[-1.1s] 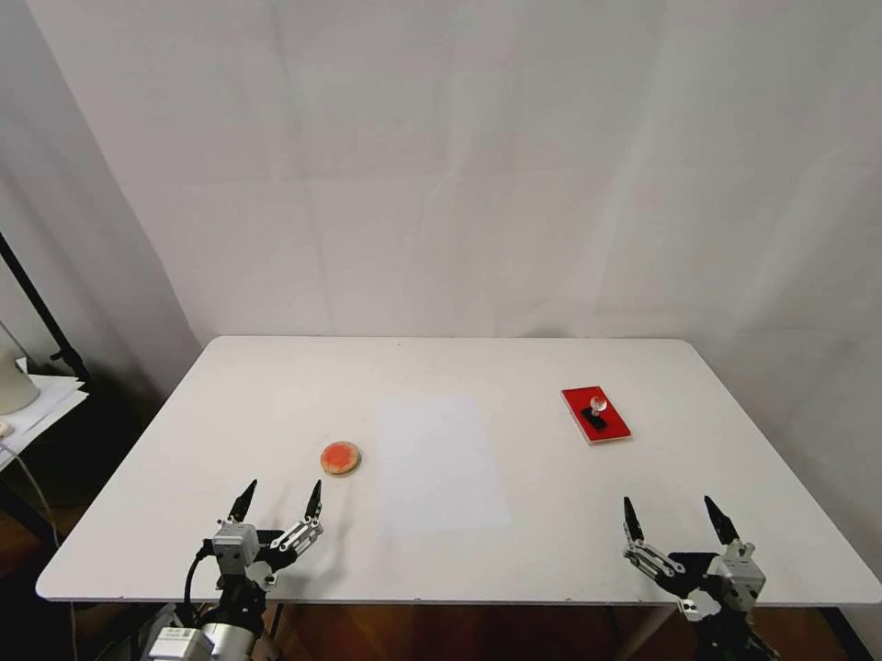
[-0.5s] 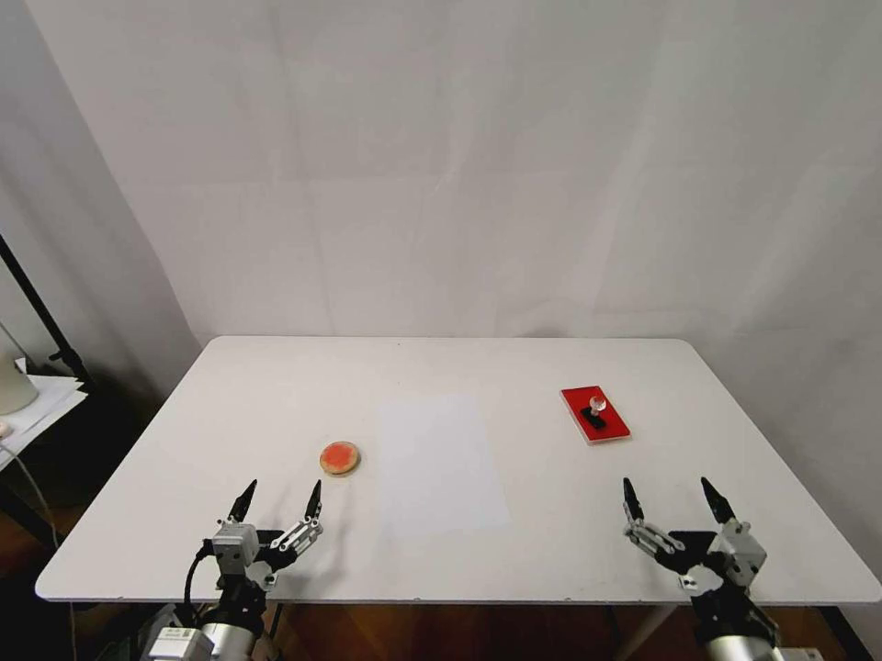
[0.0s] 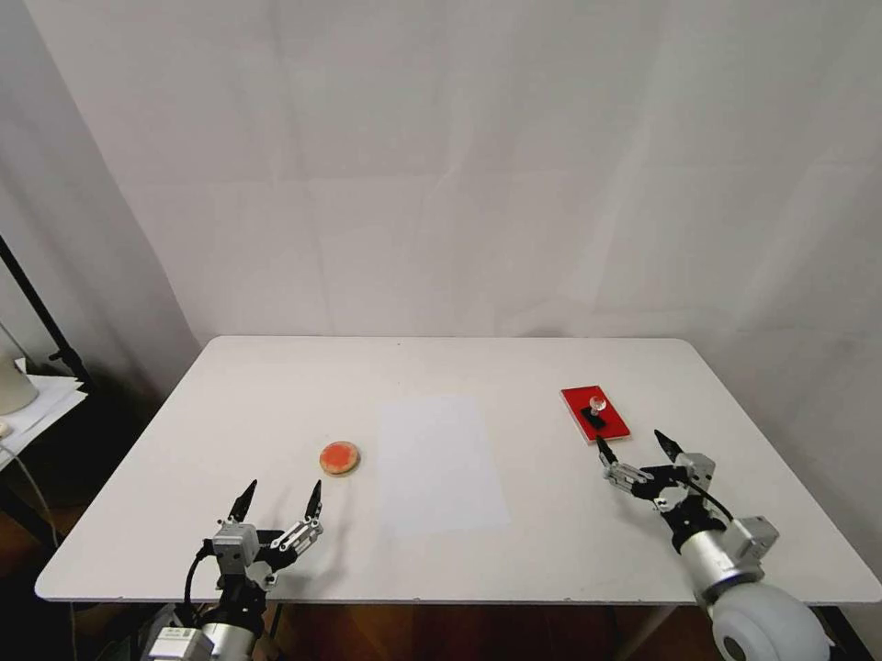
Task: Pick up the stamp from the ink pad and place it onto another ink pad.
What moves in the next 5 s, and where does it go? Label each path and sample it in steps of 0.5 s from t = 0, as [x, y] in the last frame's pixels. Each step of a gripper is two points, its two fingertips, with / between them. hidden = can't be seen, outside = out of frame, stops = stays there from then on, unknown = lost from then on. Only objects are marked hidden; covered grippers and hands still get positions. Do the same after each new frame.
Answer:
black stamp with clear knob: [595, 413] [595, 413] [595, 413] [600, 414] [547, 400] [466, 397] [408, 418] [348, 426] [332, 441] [339, 441] [340, 441]
robot's right gripper: [660, 430]/[603, 433] [626, 406]/[577, 405] [617, 405]/[580, 401] [604, 401]/[593, 400] [575, 374]/[570, 374] [436, 391]/[432, 394] [420, 394]/[415, 397] [327, 423]/[322, 428] [324, 429]/[319, 434] [332, 433]/[327, 437] [333, 434]/[320, 445]

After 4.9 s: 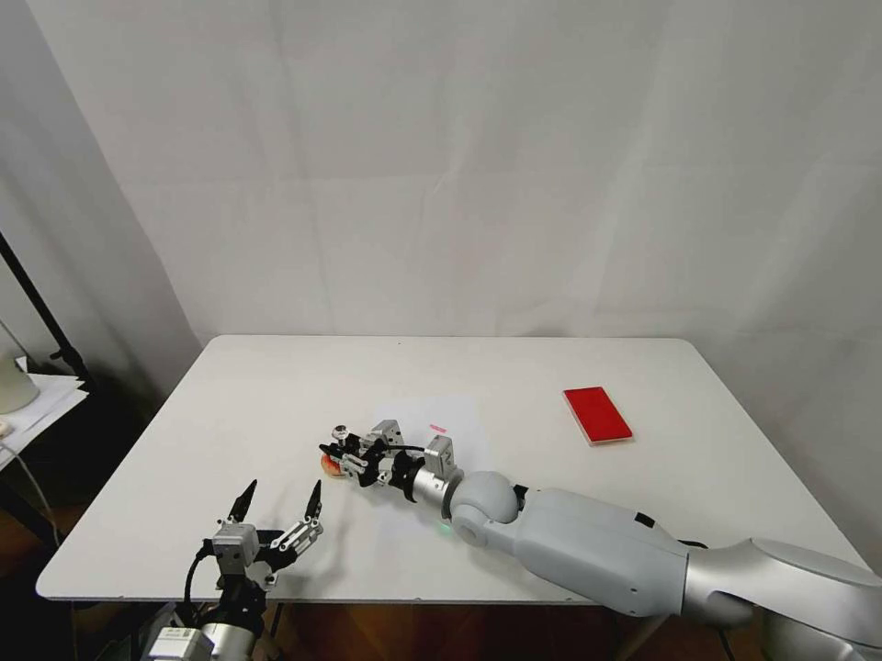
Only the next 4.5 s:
robot's right gripper: [331, 435]/[323, 442] [337, 427]/[305, 456] [337, 424]/[294, 461] [335, 426]/[291, 464] [334, 426]/[290, 465] [343, 422]/[300, 459] [398, 398]/[356, 431] [576, 393]/[528, 425] [734, 473]/[653, 477] [733, 501]/[652, 496]

